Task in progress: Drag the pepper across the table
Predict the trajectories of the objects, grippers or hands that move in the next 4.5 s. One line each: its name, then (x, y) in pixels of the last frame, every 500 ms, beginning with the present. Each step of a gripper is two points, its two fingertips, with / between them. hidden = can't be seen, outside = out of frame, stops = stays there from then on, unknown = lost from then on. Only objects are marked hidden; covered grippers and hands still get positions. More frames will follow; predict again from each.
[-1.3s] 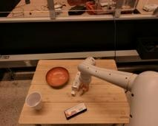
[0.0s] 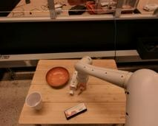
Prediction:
white pepper bottle: (74, 82) (73, 82) (72, 82) (71, 82) (70, 81) (69, 81) (68, 81) (67, 80) (66, 80) (65, 80)
orange-brown bowl: (58, 77) (58, 77) (58, 77) (57, 77) (56, 77) (55, 77) (55, 77) (53, 76) (52, 76) (52, 76)
robot's right gripper: (81, 88)/(80, 88) (79, 87)/(78, 87) (78, 87)/(78, 87) (78, 86)/(77, 86) (77, 86)/(76, 86) (75, 86)/(75, 86) (75, 85)/(74, 85) (74, 84)/(73, 84) (74, 84)/(73, 84) (73, 84)/(72, 83)

